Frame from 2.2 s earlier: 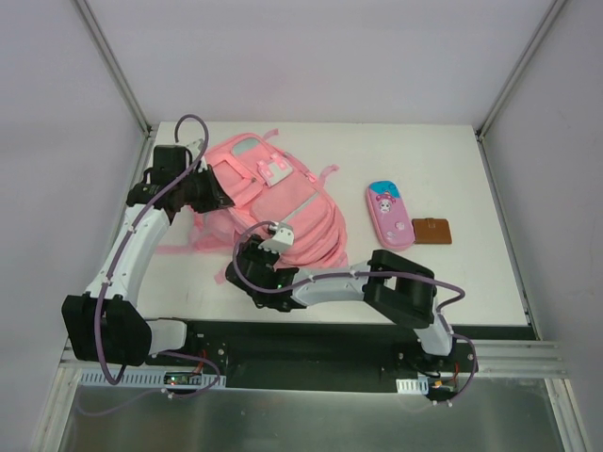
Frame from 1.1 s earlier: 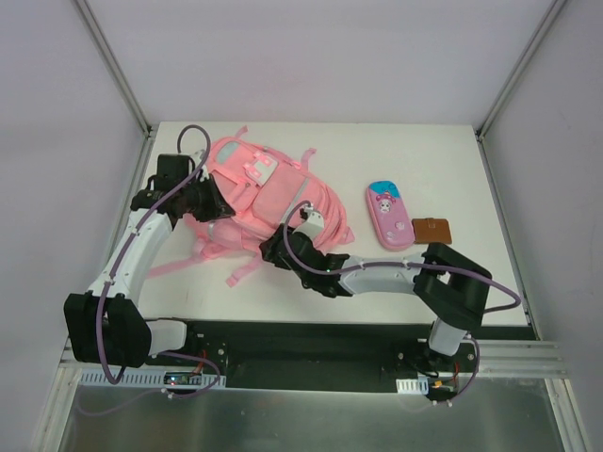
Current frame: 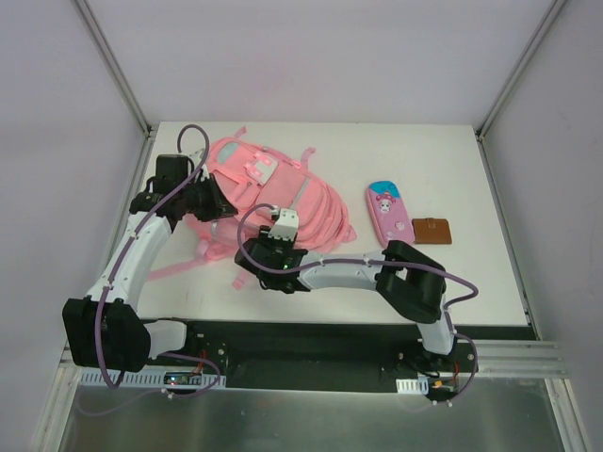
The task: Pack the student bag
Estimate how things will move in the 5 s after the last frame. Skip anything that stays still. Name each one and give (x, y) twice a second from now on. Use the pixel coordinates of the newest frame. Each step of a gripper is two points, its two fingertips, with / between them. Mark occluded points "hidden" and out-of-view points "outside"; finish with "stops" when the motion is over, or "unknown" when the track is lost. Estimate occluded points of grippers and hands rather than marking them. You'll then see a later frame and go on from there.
pink backpack: (267, 199) (267, 199) (267, 199) (266, 199) (264, 201) (261, 203) (258, 205) stops
robot's left gripper: (236, 211)/(237, 210) (237, 209)/(237, 209) (236, 209)/(237, 209) (237, 210)/(238, 210) (236, 218)/(237, 218) (225, 218)/(226, 217) (211, 214)/(235, 204) (252, 273)/(277, 263) (273, 259)/(293, 244) (286, 250)/(288, 249) (286, 249)/(287, 248)
robot's right gripper: (266, 241)/(279, 243) (263, 239)/(278, 241) (274, 238)/(274, 238) (278, 243)/(278, 243) (302, 249)/(302, 249) (330, 254)/(330, 254) (327, 256)/(327, 256) (327, 258)/(327, 258) (327, 260)/(327, 260) (327, 263)/(327, 263) (318, 266)/(334, 265)

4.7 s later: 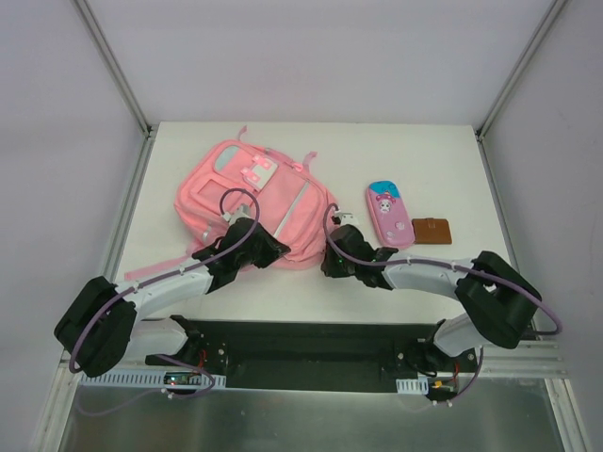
pink backpack: (256, 205) (256, 205) (256, 205) (256, 206) (252, 209) (247, 214) (245, 217) (245, 217) (245, 217) (250, 215) (265, 212)
robot's left gripper: (286, 248)/(287, 248) (286, 249)/(287, 248) (286, 250)/(288, 249) (286, 250)/(287, 249) (272, 254)/(273, 253) (246, 262)/(248, 261) (234, 265)/(251, 257) (249, 281)/(269, 272) (247, 293)/(269, 273) (252, 263)/(253, 262) (250, 245)/(252, 244)
robot's right gripper: (322, 267)/(326, 267) (321, 260)/(331, 258) (315, 259)/(325, 257) (320, 256)/(320, 255) (326, 257)/(327, 257) (328, 255)/(328, 255) (323, 259)/(323, 259) (318, 263)/(318, 263) (320, 262)/(320, 262) (320, 262)/(320, 262) (314, 269)/(314, 269)

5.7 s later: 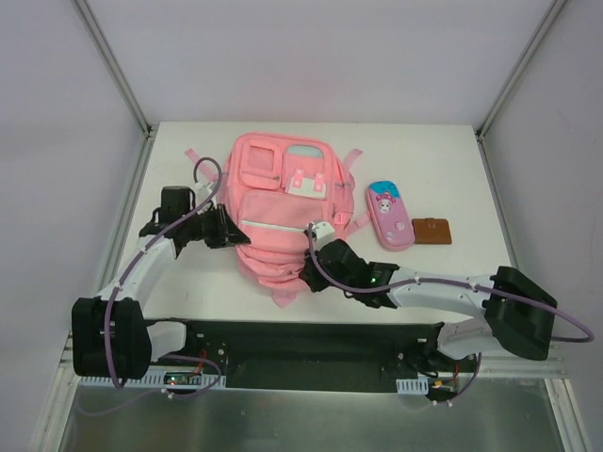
robot's left gripper: (247, 238)/(249, 238) (239, 237)/(241, 236) (237, 237)/(243, 234) (237, 238)/(244, 235) (238, 238)/(244, 235) (238, 238)/(244, 235) (237, 238)/(243, 235) (237, 236)/(242, 234) (239, 237)/(240, 237) (222, 224)/(236, 214) (249, 281)/(265, 264)
robot's right gripper: (301, 274)/(301, 274) (332, 274)/(337, 273) (292, 268)/(303, 262) (295, 277)/(305, 272) (299, 275)/(310, 269) (296, 282)/(305, 277) (291, 287)/(298, 285) (292, 284)/(292, 284) (310, 273)/(310, 273) (316, 278)/(316, 278) (305, 282)/(305, 282)

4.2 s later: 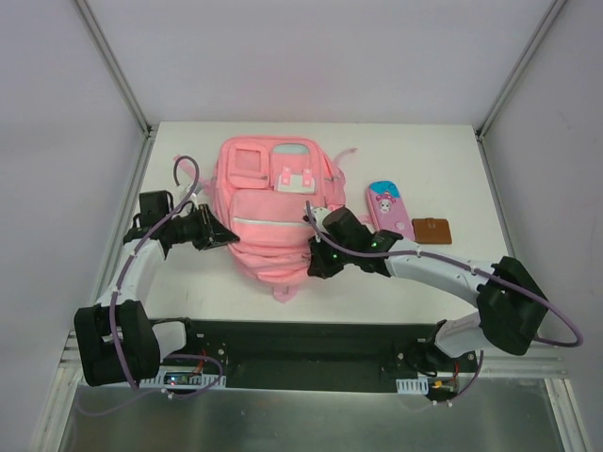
pink backpack: (277, 207) (278, 210) (278, 211) (277, 210) (272, 210) (269, 210) (274, 218) (276, 220) (275, 219) (270, 216) (266, 214)
robot's left gripper: (236, 236)/(238, 235) (235, 240)/(249, 230) (252, 288)/(269, 268) (255, 272)/(260, 265) (242, 263)/(242, 263) (227, 264)/(239, 252) (239, 266)/(256, 248) (245, 294)/(262, 274) (268, 286)/(269, 285) (241, 274)/(241, 273) (231, 267)/(231, 266)
robot's right gripper: (312, 272)/(312, 272) (311, 282)/(312, 282) (305, 281)/(305, 280) (300, 282)/(300, 282) (304, 274)/(304, 274) (305, 280)/(305, 280) (309, 295)/(309, 295) (312, 291)/(312, 291) (313, 289)/(313, 289) (308, 281)/(308, 281) (312, 283)/(312, 283)

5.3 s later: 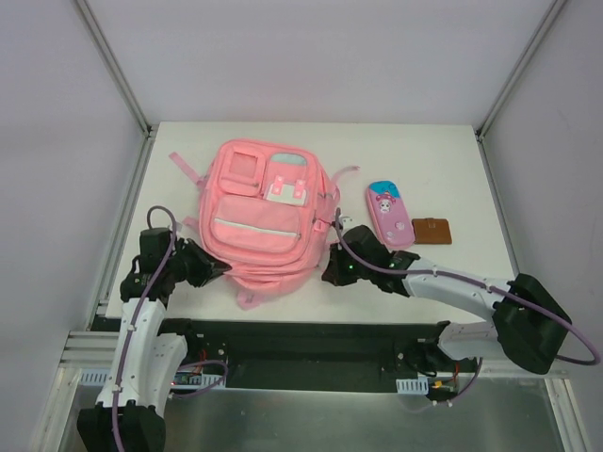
pink backpack: (266, 215) (266, 213) (266, 211) (265, 215) (265, 217) (265, 218) (266, 220) (267, 223) (269, 226) (270, 226) (277, 228)
robot's left gripper: (227, 264)/(227, 264) (226, 262)/(226, 261) (226, 259)/(226, 258) (221, 264)/(236, 250) (205, 233)/(230, 223) (204, 234)/(231, 226) (205, 241)/(232, 233) (208, 243)/(234, 235) (207, 245)/(233, 234) (188, 251)/(217, 240) (235, 258)/(236, 257)
robot's right gripper: (325, 277)/(325, 277) (339, 253)/(339, 253) (341, 234)/(341, 234) (342, 235)/(349, 236) (332, 213)/(341, 215) (315, 217)/(324, 220) (314, 215)/(320, 217) (317, 215)/(317, 215) (319, 233)/(319, 233) (323, 228)/(323, 228) (337, 237)/(337, 237)

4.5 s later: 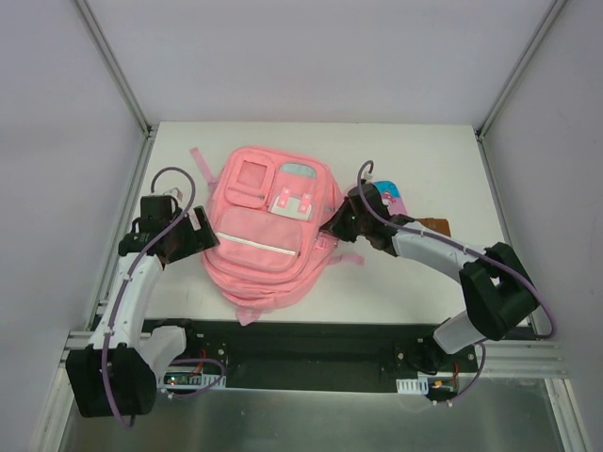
pink backpack: (270, 226) (277, 228) (284, 231) (283, 229) (271, 219) (264, 212) (267, 212) (270, 212) stops
robot's left gripper: (191, 251)/(218, 240) (235, 258)/(236, 257) (236, 258)/(236, 257) (231, 256)/(232, 256) (233, 255)/(234, 255) (244, 256)/(244, 255) (243, 255)/(244, 254) (249, 254)/(250, 253) (232, 249)/(255, 239) (264, 247)/(287, 252) (278, 260)/(298, 266)
robot's right gripper: (323, 228)/(323, 228) (337, 238)/(337, 238) (328, 271)/(328, 271) (316, 281)/(316, 281) (320, 229)/(320, 229) (320, 245)/(320, 245) (301, 260)/(301, 260) (255, 275)/(255, 275) (309, 237)/(318, 244) (332, 231)/(340, 239) (328, 230)/(335, 237)

